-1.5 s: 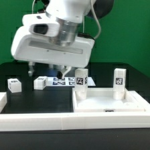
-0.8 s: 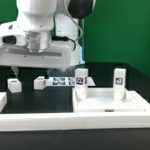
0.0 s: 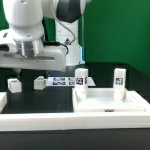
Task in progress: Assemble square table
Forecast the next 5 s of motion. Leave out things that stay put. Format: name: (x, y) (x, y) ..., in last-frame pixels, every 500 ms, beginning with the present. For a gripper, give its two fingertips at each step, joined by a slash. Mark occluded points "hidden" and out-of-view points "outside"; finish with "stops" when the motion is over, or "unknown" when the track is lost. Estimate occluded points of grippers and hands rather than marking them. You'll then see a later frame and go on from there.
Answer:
white table leg: (41, 83) (41, 83) (41, 83) (41, 83) (41, 83) (41, 83) (41, 83) (42, 81) (42, 72) (42, 72) (40, 73)
gripper: (23, 76)/(43, 77) (23, 76)/(43, 77) (25, 74)/(44, 75) (26, 76)/(46, 77) (29, 80)/(47, 81) (31, 82)/(49, 83) (36, 82)/(44, 83) (37, 80)/(46, 80) (36, 70)/(46, 70) (36, 72)/(46, 72) (33, 71)/(44, 71)

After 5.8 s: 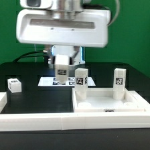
white table leg: (62, 69) (76, 73) (89, 74) (103, 74) (113, 75) (123, 76) (130, 77) (132, 80) (133, 83) (133, 85) (133, 88)
gripper: (54, 64)/(67, 65) (67, 67)/(79, 68) (90, 65)/(103, 66) (97, 67)/(110, 67) (115, 69)/(127, 69) (117, 70)/(129, 69) (124, 70)/(136, 69) (126, 72)/(138, 72) (128, 75)/(140, 74) (127, 76)/(139, 76) (127, 80)/(139, 80)

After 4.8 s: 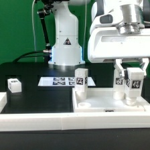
white table leg: (134, 86) (132, 90) (134, 93) stops
gripper: (128, 78)/(140, 78) (126, 83)/(138, 82) (128, 86)/(140, 86) (122, 87)/(145, 86) (121, 84)/(146, 84) (122, 79)/(147, 78) (118, 84)/(143, 83) (119, 84)/(145, 82) (122, 84)/(147, 82) (129, 83)/(140, 83) (128, 83)/(141, 83)

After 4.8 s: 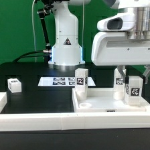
gripper: (129, 83)/(141, 83) (129, 82)/(141, 84) (130, 82)/(139, 85) (130, 82)/(138, 85) (121, 81)/(144, 86) (119, 82)/(147, 85) (124, 83)/outside (129, 83)/(145, 83) (129, 83)/(141, 83) (129, 83)/(142, 85) (130, 83)/(140, 85)

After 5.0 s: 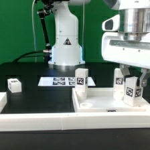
gripper: (130, 83)/(140, 85) (132, 82)/(138, 85) (128, 81)/(148, 86) (127, 83)/outside (126, 85)/outside (123, 86)/(149, 85) (130, 86)/(141, 85) (128, 85)/(141, 86) (128, 85)/(140, 87) (129, 85)/(137, 87) (130, 85)/(135, 88)

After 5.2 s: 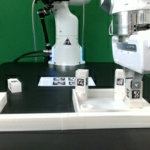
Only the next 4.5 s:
gripper: (131, 85)/(136, 88) (126, 83)/(143, 88) (122, 85)/(149, 88) (124, 86)/outside (122, 87)/(149, 86) (129, 87)/(141, 86) (128, 86)/(141, 87) (129, 86)/(139, 87) (129, 85)/(135, 88) (129, 85)/(135, 88)

